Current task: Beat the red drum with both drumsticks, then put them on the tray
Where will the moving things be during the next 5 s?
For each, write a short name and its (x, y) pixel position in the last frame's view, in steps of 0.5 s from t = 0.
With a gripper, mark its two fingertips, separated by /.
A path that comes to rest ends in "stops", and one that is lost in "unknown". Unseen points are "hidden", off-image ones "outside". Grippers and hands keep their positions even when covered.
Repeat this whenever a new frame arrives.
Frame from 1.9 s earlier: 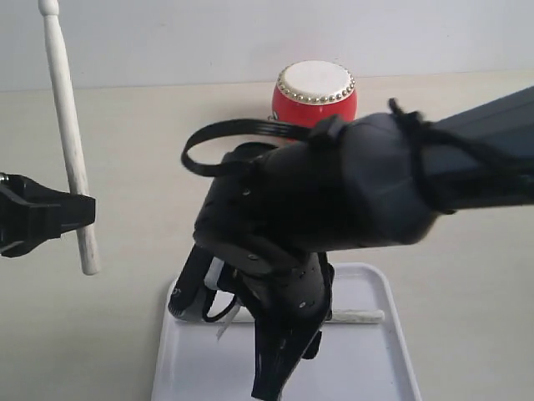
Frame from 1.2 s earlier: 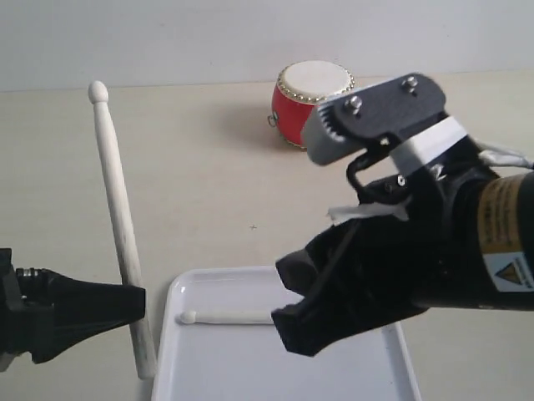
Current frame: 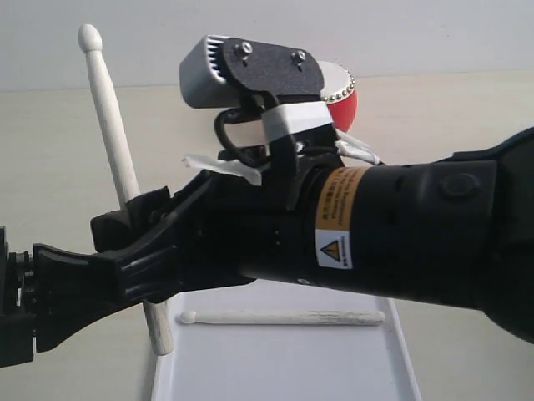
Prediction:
white wooden drumstick: (126, 190) (144, 175) (163, 160) (181, 145) (324, 230) (333, 353) (298, 367) (279, 375) stops
robot's left gripper: (154, 272)/(162, 278) (154, 272)/(162, 278) (154, 273)/(162, 279) (146, 268)/(172, 291) (147, 272)/(151, 275) (97, 224)/(97, 224) (83, 214)/(84, 214) (82, 213)/(82, 213) (82, 213)/(82, 213) (66, 201)/(67, 201) (21, 204)/(21, 204)
robot's right gripper: (96, 235)/(175, 210) (79, 224)/(135, 208) (101, 219)/(122, 213) (158, 167)/(176, 165) (306, 241)/(319, 230) (338, 367)/(337, 347) (292, 396)/(289, 376) (284, 390)/(282, 372) (289, 397)/(288, 366) (308, 349)/(308, 348) (328, 364)/(328, 364)

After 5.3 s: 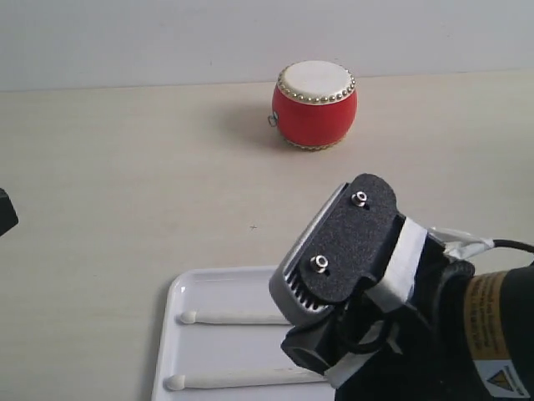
robot's left gripper: (21, 205)/(21, 205) (20, 204)/(21, 205) (24, 209)/(25, 210) (25, 209)/(25, 210) outside outside outside outside outside stops
robot's right gripper: (292, 353)/(292, 352) outside outside outside outside outside outside outside stops

